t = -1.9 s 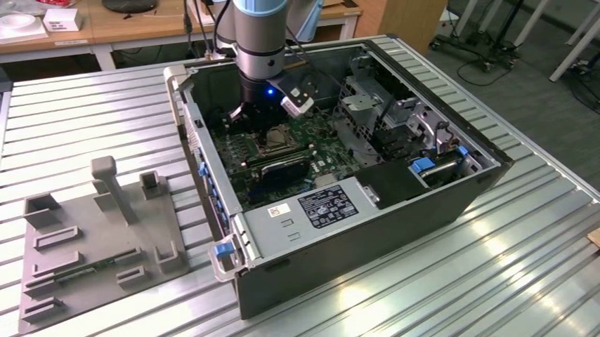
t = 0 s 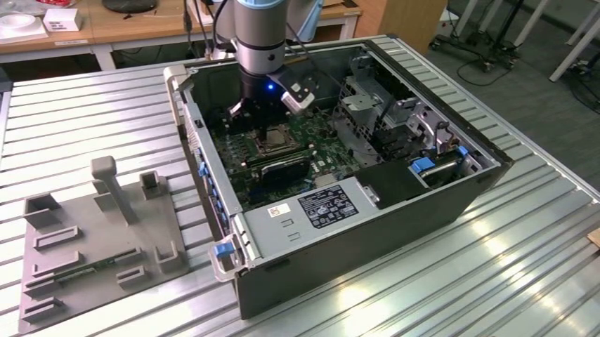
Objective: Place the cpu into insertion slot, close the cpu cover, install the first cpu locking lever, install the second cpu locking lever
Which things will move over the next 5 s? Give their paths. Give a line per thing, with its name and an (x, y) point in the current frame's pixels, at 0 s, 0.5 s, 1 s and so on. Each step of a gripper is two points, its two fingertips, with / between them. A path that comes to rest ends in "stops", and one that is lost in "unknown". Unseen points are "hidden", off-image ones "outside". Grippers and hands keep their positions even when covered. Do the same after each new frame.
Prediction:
gripper: (263, 140)/(263, 140) (263, 140)/(263, 140) (265, 139)/(265, 139) (270, 138)/(270, 138) (273, 137)/(273, 137) (274, 137)/(273, 137) (274, 137)/(274, 137) stops

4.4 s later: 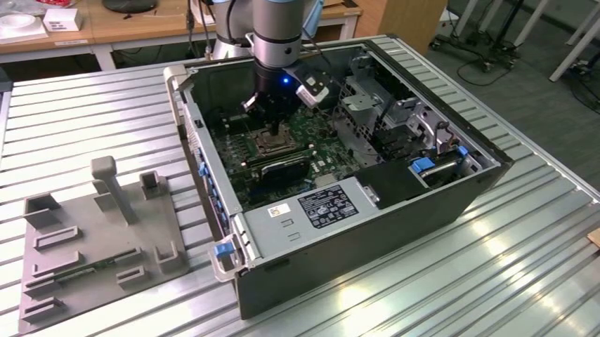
gripper: (275, 135)/(275, 135) (275, 132)/(275, 132) (274, 132)/(274, 132) (267, 134)/(267, 134) (258, 137)/(258, 137) (254, 138)/(253, 138) (253, 134)/(253, 134) (253, 132)/(253, 132) (251, 132)/(251, 132) stops

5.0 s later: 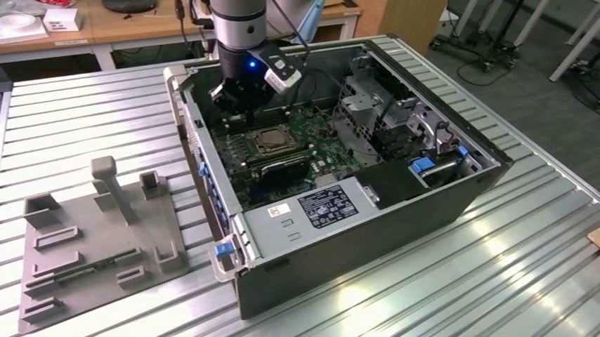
gripper: (251, 128)/(251, 128) (248, 128)/(248, 128) (247, 127)/(247, 128) (247, 125)/(246, 125) (244, 126)/(244, 126) (243, 125)/(242, 125) (241, 124)/(241, 124) (239, 123)/(239, 123) (238, 121)/(238, 121) stops

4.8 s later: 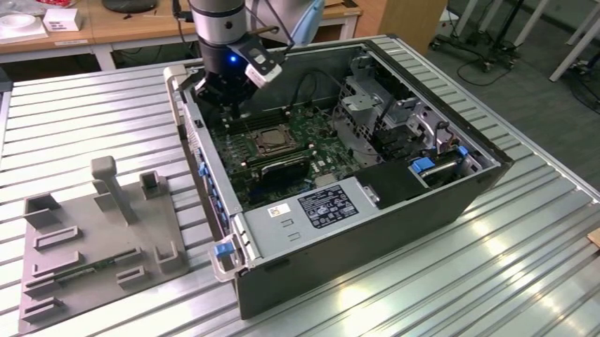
cpu locking lever: (244, 121) (244, 121) (244, 120) (246, 120) (250, 118) (254, 118) (259, 119) (263, 120) stops
gripper: (237, 120)/(236, 120) (236, 118)/(235, 118) (235, 117)/(235, 117) (238, 116)/(238, 116) (243, 115)/(242, 115) (248, 114)/(248, 114) (249, 114)/(249, 114) (252, 113)/(252, 114) (256, 114)/(256, 114) stops

